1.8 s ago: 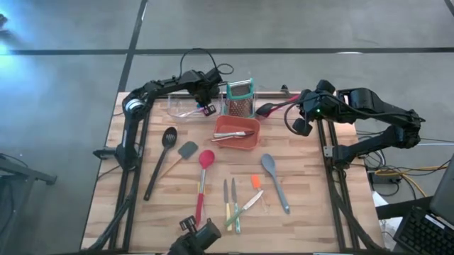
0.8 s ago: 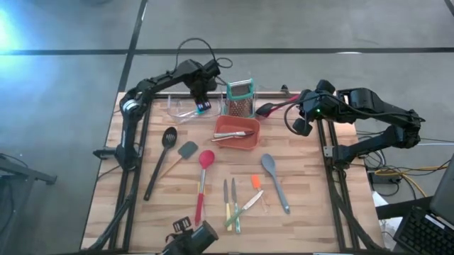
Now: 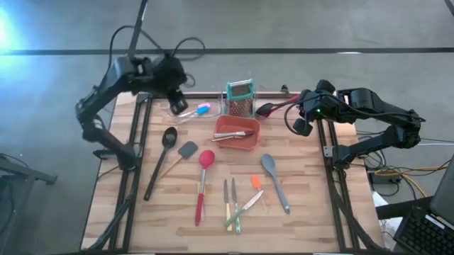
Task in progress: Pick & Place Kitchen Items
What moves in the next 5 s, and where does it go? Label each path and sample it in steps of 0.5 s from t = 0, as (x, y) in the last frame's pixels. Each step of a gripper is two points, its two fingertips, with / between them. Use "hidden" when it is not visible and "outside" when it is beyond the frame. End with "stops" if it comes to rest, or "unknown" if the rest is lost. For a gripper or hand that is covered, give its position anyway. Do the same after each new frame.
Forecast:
green-handled knife: (244, 208) (244, 208) (244, 208) (244, 208) (244, 208) hidden hidden hidden hidden hidden (228, 156)
robot's left gripper: (179, 89)/(183, 97) (187, 125)/(191, 134) (186, 149)/(188, 157) (182, 160)/(183, 168) (182, 155)/(184, 163) stops
robot's right gripper: (297, 107)/(299, 103) (297, 108)/(299, 104) (277, 139)/(278, 137) (252, 186)/(251, 184) (242, 219)/(240, 214) (237, 224)/(233, 215) (235, 225)/(231, 218) (236, 221)/(233, 215) (234, 218)/(234, 215) (231, 215)/(231, 213) (213, 169)/(212, 167)

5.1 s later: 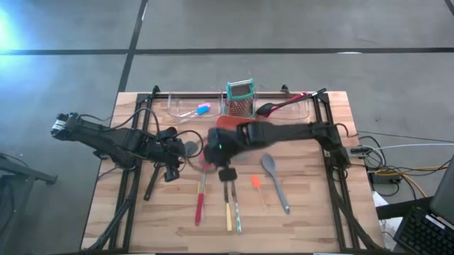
green-handled knife: (228, 156) (223, 138) (226, 136) (229, 135) (233, 133) stops
robot's left gripper: (182, 155)/(183, 162) (178, 151)/(180, 159) (175, 148)/(178, 155) stops
robot's right gripper: (210, 162)/(209, 160) (208, 143)/(208, 141) (213, 141)/(212, 139) (220, 139)/(219, 138) (225, 138)/(223, 134) (227, 137)/(225, 131) (241, 145)/(240, 142) (259, 168)/(259, 167) (272, 179)/(274, 177) (269, 182)/(276, 178) (271, 182)/(277, 178)

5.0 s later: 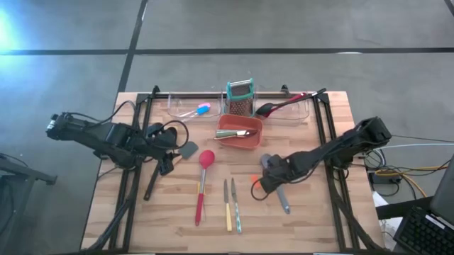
grey-blue serving spoon: (275, 182) (273, 174) (271, 166) (288, 111) (307, 85) (312, 77) (302, 77) (293, 79) (286, 94) (283, 102) (283, 102)
robot's left gripper: (178, 147)/(180, 154) (178, 147)/(180, 154) (178, 146)/(180, 154) (178, 146)/(181, 154) (179, 143)/(182, 150) (178, 136)/(182, 142) (177, 135)/(182, 140) (177, 132)/(182, 138) stops
robot's right gripper: (271, 182)/(277, 178) (273, 178)/(276, 176) (267, 165)/(268, 165) (284, 109)/(285, 108) (302, 76)/(303, 75) (305, 68)/(306, 66) (302, 72)/(302, 71) (292, 79)/(292, 78) (288, 95)/(288, 94) (279, 101)/(279, 100) (279, 103)/(279, 101)

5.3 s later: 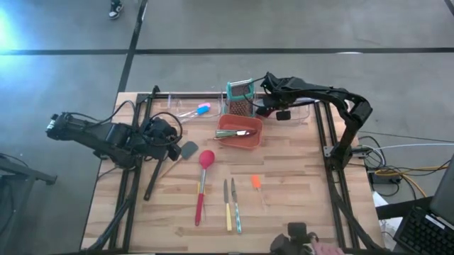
robot's left gripper: (176, 131)/(182, 136) (176, 130)/(182, 135) (176, 130)/(182, 135) (177, 132)/(182, 137) (177, 136)/(181, 142) (176, 144)/(180, 150) (176, 146)/(180, 152) (179, 146)/(184, 152) (180, 148)/(184, 154) stops
robot's right gripper: (279, 105)/(279, 100) (282, 100)/(283, 97) (289, 98)/(290, 96) (284, 134)/(284, 134) (270, 153)/(270, 153) (256, 170)/(256, 170) (255, 203)/(255, 203) (245, 215)/(246, 214) (237, 223)/(241, 219) (234, 224)/(238, 221) (233, 226)/(238, 223)

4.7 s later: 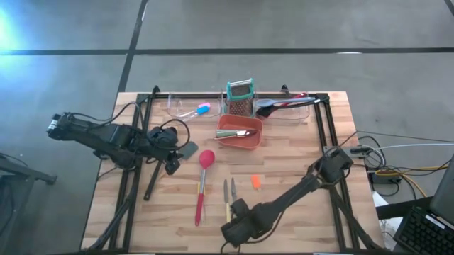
knife with teal patterned handle: (236, 205) (229, 207) (233, 208) (237, 206) (239, 193) (231, 168) (214, 141) (208, 131) (204, 127) (206, 126) (210, 119)
yellow-handled knife: (227, 205) (225, 206) (218, 210) stops
robot's left gripper: (179, 149)/(183, 155) (179, 151)/(182, 157) (179, 151)/(182, 157) (180, 154)/(183, 160) (193, 162)/(195, 168) (210, 160)/(209, 166) (211, 144)/(208, 152) (220, 135)/(217, 142) (219, 137)/(218, 139) (219, 135)/(219, 136) (221, 128)/(221, 129)
robot's right gripper: (236, 223)/(240, 220) (236, 227)/(240, 225) (242, 223)/(242, 223) (244, 222)/(245, 221) (245, 209)/(245, 209) (240, 188)/(241, 187) (225, 161)/(226, 161) (220, 150)/(221, 150) (221, 147)/(222, 147) (224, 146)/(227, 142) (261, 142)/(267, 138)

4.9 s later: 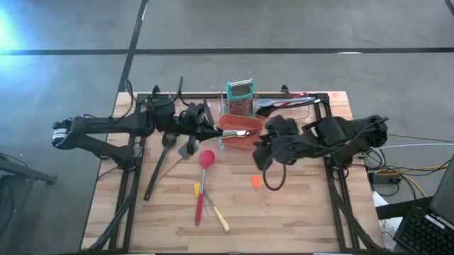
knife with teal patterned handle: (214, 124) (200, 105) (203, 113) (216, 122) (226, 124) (229, 125) (232, 127) (234, 129) stops
robot's left gripper: (223, 131)/(222, 132) (216, 115)/(217, 117) (213, 116)/(213, 118) (209, 123)/(209, 125) (219, 125)/(219, 126) (224, 127)/(224, 128) (225, 123)/(225, 128) (221, 117)/(221, 124) (202, 110)/(204, 117) (172, 140)/(175, 147) (187, 169)/(187, 176)
robot's right gripper: (254, 143)/(260, 138) (277, 134)/(281, 131) (280, 132)/(283, 129) (284, 124)/(288, 122) (285, 120)/(288, 118) (285, 120)/(288, 118) (285, 122)/(288, 119) (285, 123)/(287, 121) (284, 124)/(287, 122) (284, 124)/(287, 122) (281, 132)/(283, 131)

